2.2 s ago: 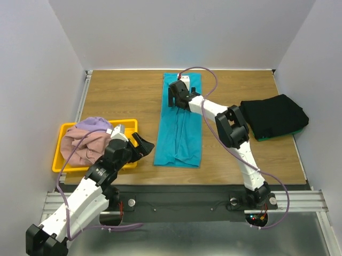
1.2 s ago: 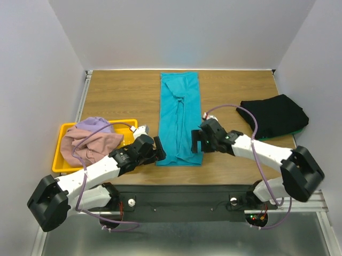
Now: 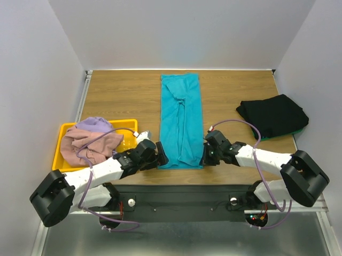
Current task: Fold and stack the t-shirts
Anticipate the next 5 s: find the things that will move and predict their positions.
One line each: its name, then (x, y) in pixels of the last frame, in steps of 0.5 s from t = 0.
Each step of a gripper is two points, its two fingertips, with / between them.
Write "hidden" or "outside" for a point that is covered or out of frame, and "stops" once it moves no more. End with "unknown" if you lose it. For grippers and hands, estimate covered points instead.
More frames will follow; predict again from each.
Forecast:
teal t-shirt: (182, 123) (182, 124) (183, 123) (182, 115) (182, 109) (182, 104) (182, 100) (183, 99) stops
robot's left gripper: (152, 164)/(168, 160) (162, 170)/(165, 169) (164, 168)/(164, 168) (171, 142)/(171, 142) (169, 122)/(169, 122) (168, 109)/(168, 109) (170, 104)/(170, 104) (168, 99)/(168, 99) (166, 92)/(166, 92) (162, 94)/(173, 92) (158, 99)/(173, 97)
robot's right gripper: (201, 164)/(201, 164) (202, 166)/(202, 166) (202, 164)/(202, 164) (199, 141)/(199, 141) (197, 121)/(197, 121) (199, 109)/(199, 109) (197, 106)/(197, 106) (200, 101)/(200, 101) (199, 97)/(199, 97) (196, 97)/(203, 99) (191, 99)/(207, 101)

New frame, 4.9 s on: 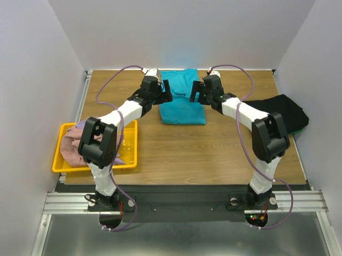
teal t-shirt: (182, 98) (182, 98) (185, 104) (188, 132) (186, 134) (186, 134) (186, 134) (186, 134) (186, 134) (188, 135) (188, 125)
robot's left gripper: (158, 98)/(173, 96) (169, 110)/(183, 108) (167, 126)/(180, 124) (169, 158)/(183, 157) (159, 156)/(174, 153) (155, 160)/(170, 156) (158, 163)/(168, 160) (166, 163)/(166, 163) (166, 163)/(166, 163) (167, 163)/(167, 163) (171, 142)/(171, 142)
robot's right gripper: (191, 97)/(207, 99) (185, 108)/(199, 111) (189, 122)/(203, 125) (198, 151)/(210, 154) (193, 143)/(206, 145) (187, 128)/(201, 132) (199, 144)/(213, 147) (196, 160)/(210, 163) (199, 163)/(210, 166) (209, 172)/(209, 172) (208, 143)/(208, 143)

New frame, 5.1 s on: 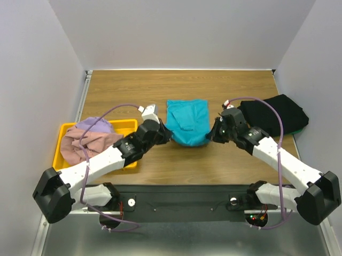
teal t-shirt: (188, 123) (188, 114) (190, 104) (186, 100) (186, 99) (186, 108) (185, 119) (185, 140) (185, 140) (184, 140) (195, 135)
robot's left gripper: (171, 132)/(171, 132) (170, 109)/(170, 109) (173, 94)/(173, 94) (169, 86)/(174, 85) (168, 83)/(182, 79) (173, 104)/(185, 99) (169, 129)/(180, 124) (167, 146)/(180, 143) (165, 132)/(180, 129) (160, 133)/(175, 129) (152, 124)/(167, 119)
robot's right gripper: (208, 137)/(208, 137) (207, 110)/(207, 110) (211, 92)/(211, 92) (201, 87)/(205, 88) (192, 84)/(206, 85) (187, 102)/(198, 105) (189, 123)/(201, 126) (198, 137)/(212, 140) (199, 138)/(213, 141) (198, 140)/(207, 141) (206, 137)/(206, 137)

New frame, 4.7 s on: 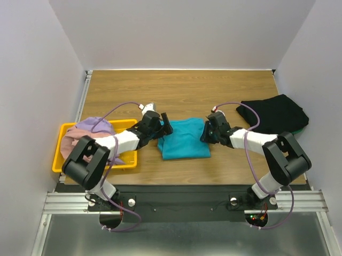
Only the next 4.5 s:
teal t-shirt: (185, 139) (202, 133) (226, 127) (251, 116) (259, 113) (264, 112) (270, 111) stops
robot's left gripper: (157, 133)/(172, 128) (146, 128)/(161, 122) (141, 130)/(157, 124) (136, 129)/(152, 123) (134, 129)/(150, 123) (133, 130)/(149, 123) (131, 131)/(147, 124) (131, 132)/(147, 125) (131, 128)/(147, 120) (127, 133)/(142, 124)
robot's right gripper: (200, 140)/(203, 140) (215, 129)/(215, 129) (243, 116)/(243, 116) (268, 96)/(268, 96) (277, 90)/(277, 90) (285, 102)/(285, 102) (291, 103)/(291, 103) (283, 99)/(302, 95) (259, 86)/(277, 91) (230, 131)/(245, 136)

